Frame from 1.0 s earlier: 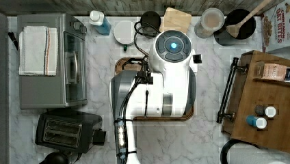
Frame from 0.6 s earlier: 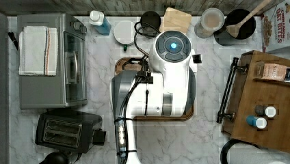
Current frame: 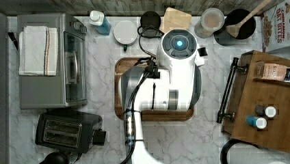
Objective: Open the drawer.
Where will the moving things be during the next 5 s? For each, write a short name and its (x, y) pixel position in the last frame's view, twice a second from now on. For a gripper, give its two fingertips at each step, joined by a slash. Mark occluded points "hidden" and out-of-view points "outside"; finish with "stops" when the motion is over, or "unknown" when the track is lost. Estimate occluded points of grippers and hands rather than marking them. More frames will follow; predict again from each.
gripper: (177, 78)/(157, 67) (194, 67)/(174, 60) (217, 71)/(198, 62) (235, 76)/(216, 67) (239, 75)/(219, 67) (238, 87)/(218, 80) (240, 89)/(221, 81) (239, 87)/(220, 79) (237, 85)/(219, 77) (229, 91)/(211, 83) (228, 90)/(211, 82)

